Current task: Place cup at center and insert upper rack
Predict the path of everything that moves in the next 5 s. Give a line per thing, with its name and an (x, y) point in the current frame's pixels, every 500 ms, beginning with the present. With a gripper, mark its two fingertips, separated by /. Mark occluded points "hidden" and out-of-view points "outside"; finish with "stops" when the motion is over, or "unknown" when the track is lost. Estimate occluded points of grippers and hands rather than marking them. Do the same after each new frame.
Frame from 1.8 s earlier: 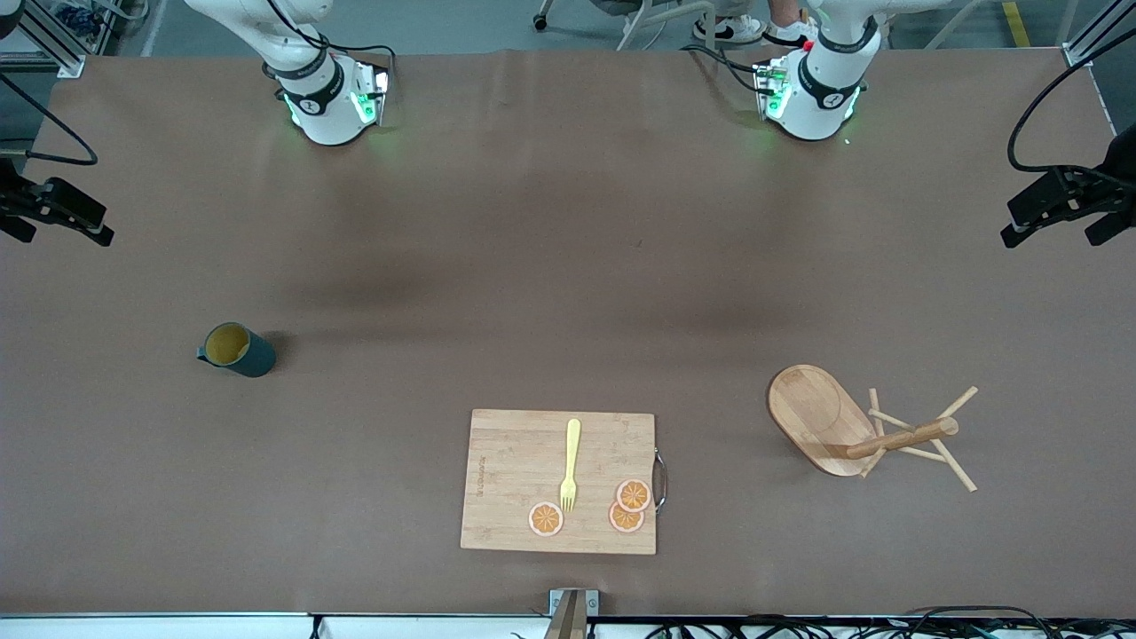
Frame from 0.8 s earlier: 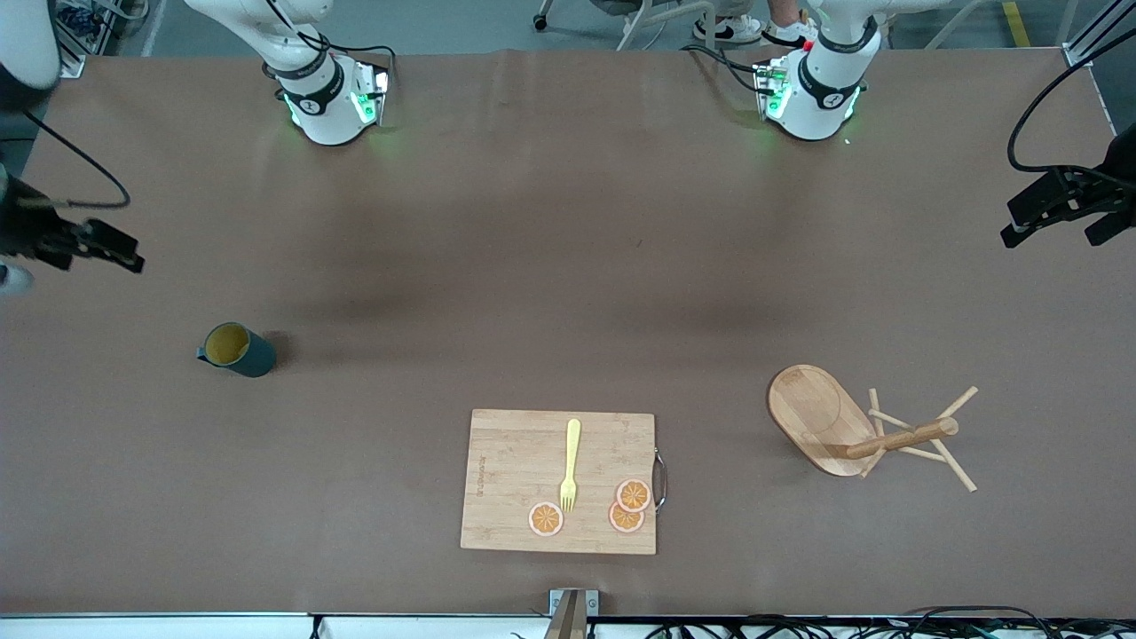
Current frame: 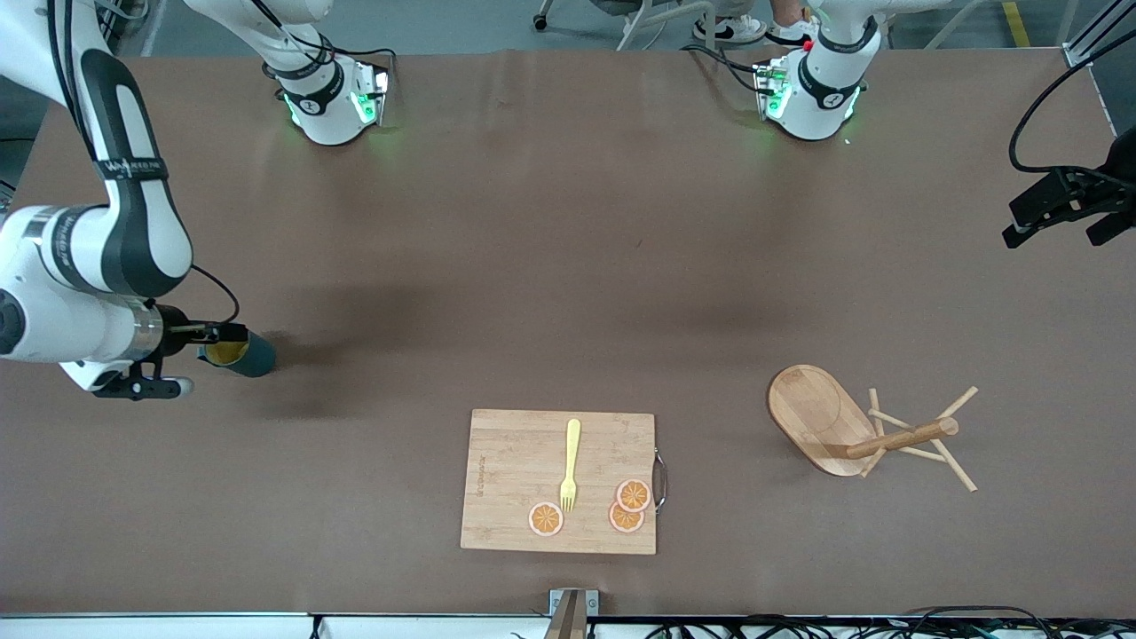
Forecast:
dark teal cup: (238, 350) (238, 350) (238, 350) (242, 354) hidden hidden hidden hidden hidden hidden (600, 280)
robot's left gripper: (1009, 242)/(1087, 239) (1010, 242)/(1087, 239) (1010, 242)/(1087, 239) (1010, 242)/(1087, 239) (1010, 242)/(1087, 239) (1010, 242)/(1088, 239) (1010, 242)/(1088, 239) (1008, 245)/(1085, 242) (977, 260)/(1046, 258) (899, 266)/(959, 272) (857, 264)/(915, 271)
robot's right gripper: (191, 333)/(242, 334) (214, 343)/(261, 344) (235, 349)/(268, 349) (251, 349)/(254, 349) (285, 355)/(288, 355) (409, 333)/(412, 333) (530, 300)/(533, 301) (589, 281)/(592, 282) (618, 276)/(621, 277) (614, 276)/(623, 278) (587, 266)/(631, 277)

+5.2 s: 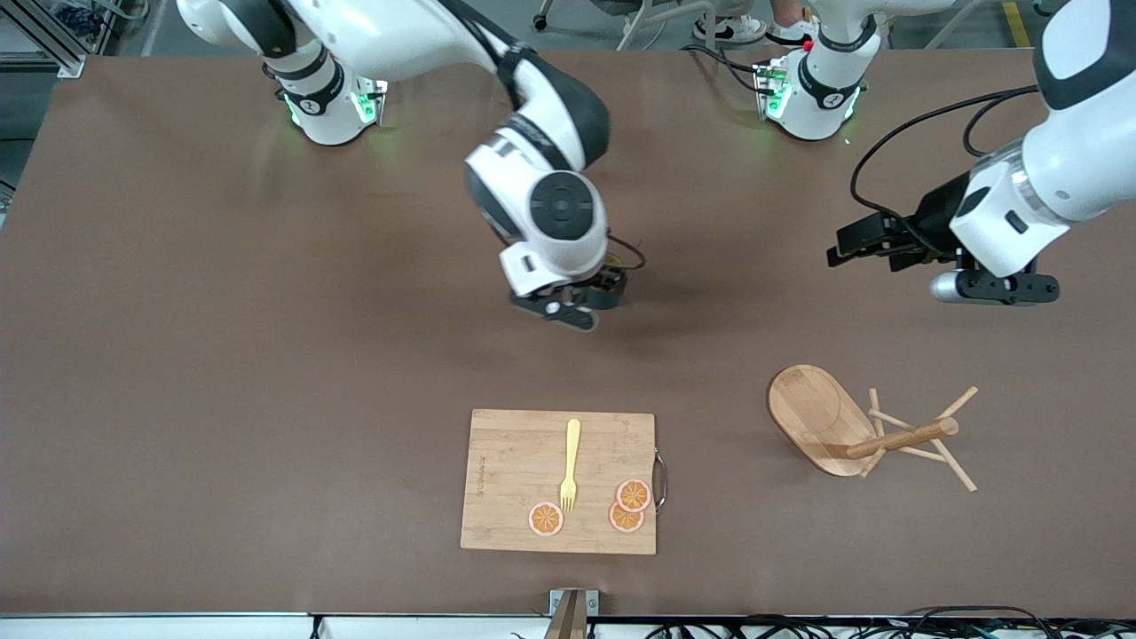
robot's left gripper: (829, 260)/(887, 264) (760, 256)/(816, 257) (639, 238)/(694, 230) (560, 220)/(612, 207) (539, 218)/(584, 200) (521, 227)/(564, 210) (512, 238)/(553, 221) (510, 257)/(551, 238) (513, 266)/(552, 247) (524, 275)/(562, 255) (523, 282)/(563, 264)
robot's right gripper: (551, 269)/(601, 287) (354, 319)/(410, 347) (186, 351)/(244, 376) (45, 341)/(108, 357) outside/(31, 292) outside/(47, 277) (0, 253)/(73, 258) (16, 249)/(90, 254) (16, 249)/(89, 253) (16, 249)/(90, 253) (32, 252)/(106, 253)

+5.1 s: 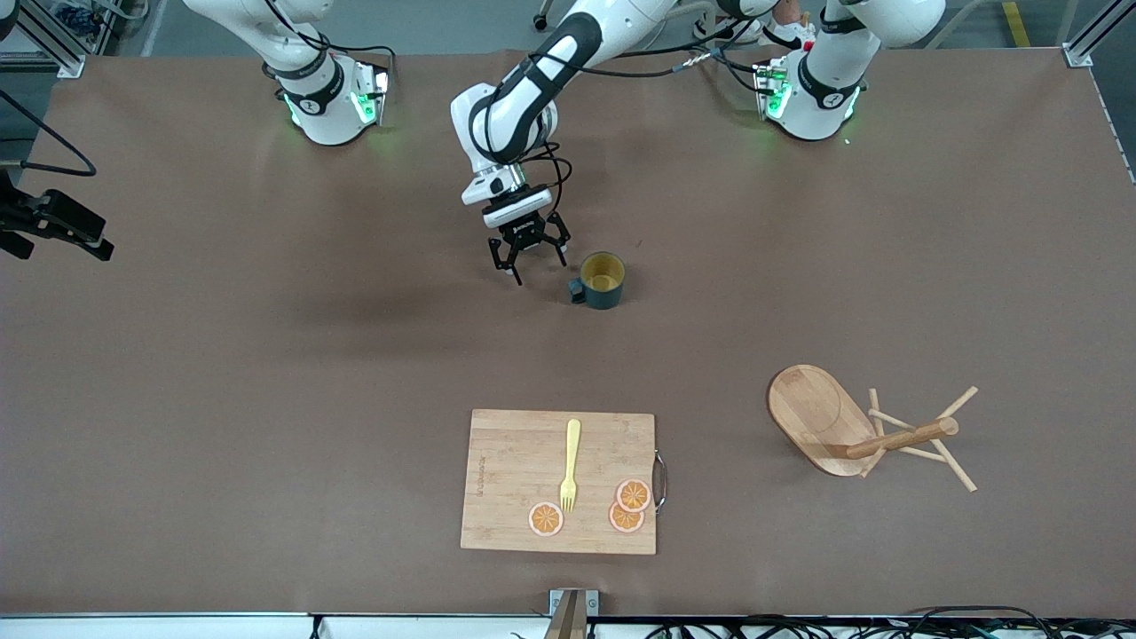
robot's left gripper: (522, 283)/(562, 265) (526, 288)/(567, 271) (530, 295)/(571, 278) (530, 298)/(571, 280) (531, 301)/(573, 284) (534, 305)/(575, 287) (533, 306)/(575, 289) (541, 309)/(572, 297) (545, 311)/(572, 299) (557, 311)/(564, 308) (564, 321)/(566, 319)

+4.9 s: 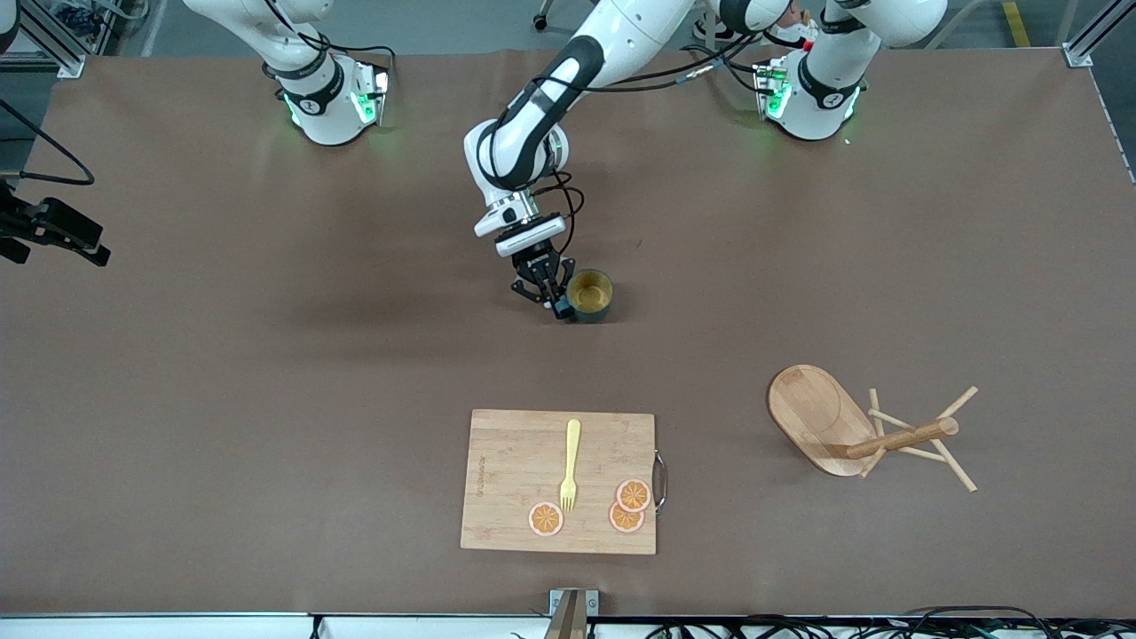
dark teal cup: (588, 296) (614, 295) (670, 299) (721, 289) (755, 286) (793, 315) (809, 342) (821, 368) (830, 386) (837, 390) (841, 392)
robot's left gripper: (561, 318)/(563, 317) (578, 319)/(580, 317) (625, 324)/(627, 322) (690, 314)/(691, 312) (737, 327)/(738, 323) (778, 355)/(779, 352) (818, 381)/(819, 378) (826, 412)/(826, 408) (830, 428)/(830, 425) (840, 432)/(840, 429) (843, 433)/(842, 431)
robot's right gripper: (28, 256)/(102, 259) (27, 256)/(102, 259) (27, 256)/(102, 259) (26, 256)/(101, 259) (26, 257)/(101, 259) (25, 252)/(101, 254) (21, 246)/(99, 248) (24, 234)/(101, 236) stops

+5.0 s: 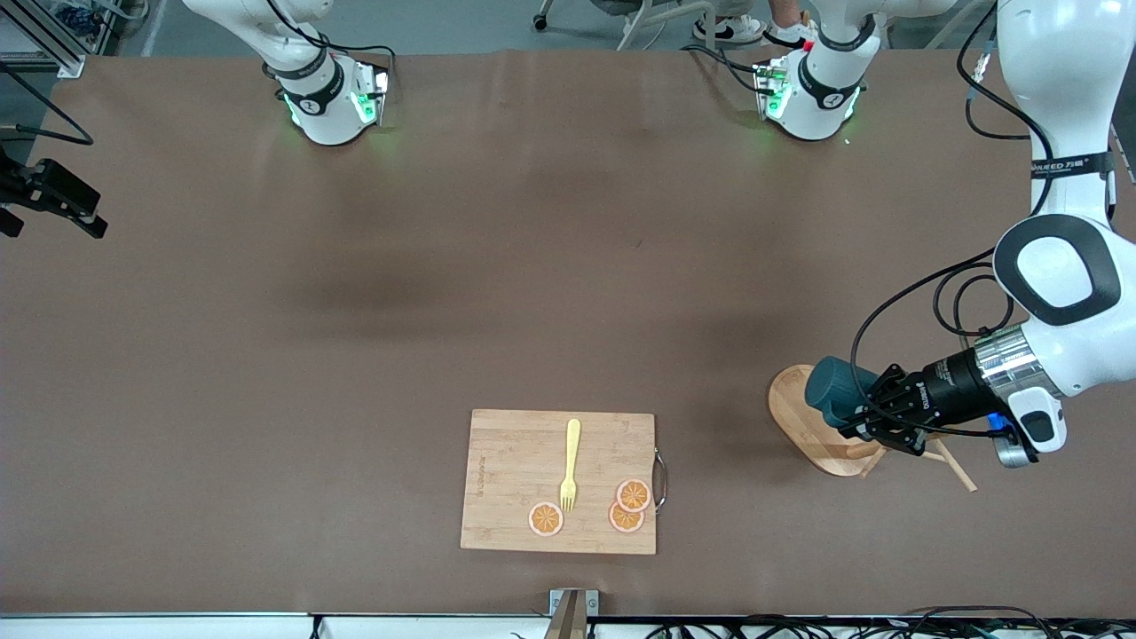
dark teal cup: (841, 392) (859, 398) (869, 401) (875, 403) (870, 408) (870, 412) stops
robot's left gripper: (843, 433)/(842, 431) (863, 439)/(862, 436) (873, 441)/(872, 438) (880, 443)/(880, 440) (887, 458)/(882, 426) (908, 467)/(900, 416) (960, 440)/(962, 391) (983, 337)/(1029, 308) (1019, 288)/(1084, 277) (1040, 252)/(1112, 249) (1026, 240)/(1104, 240)

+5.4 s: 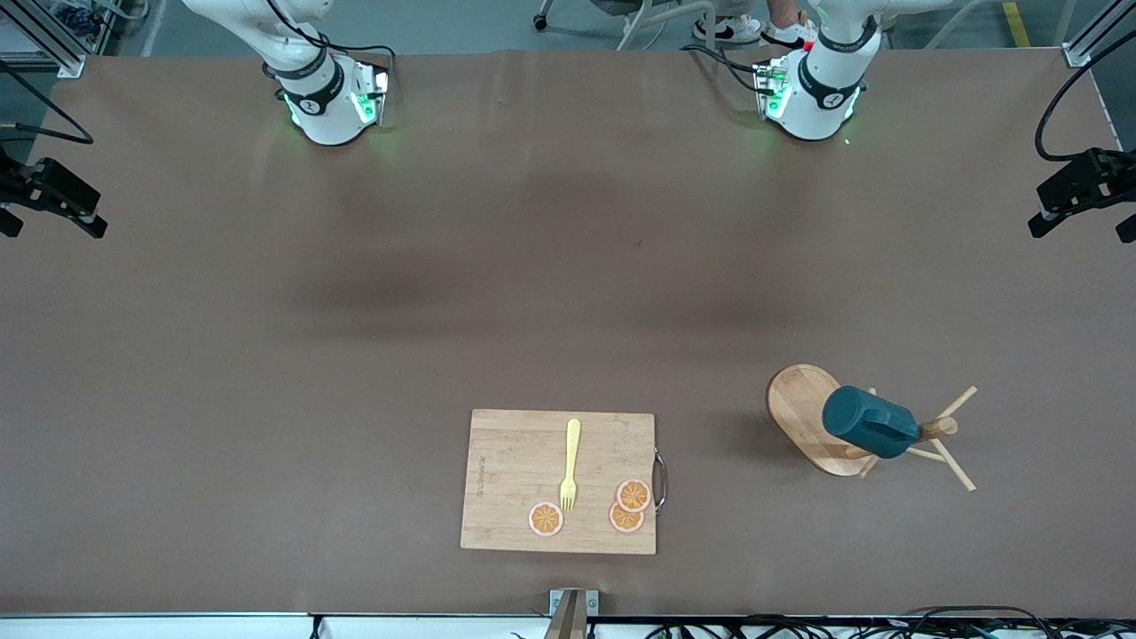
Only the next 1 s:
robot's left gripper: (1035, 232)/(1117, 236) (1016, 233)/(1095, 233) (1001, 228)/(1077, 225)

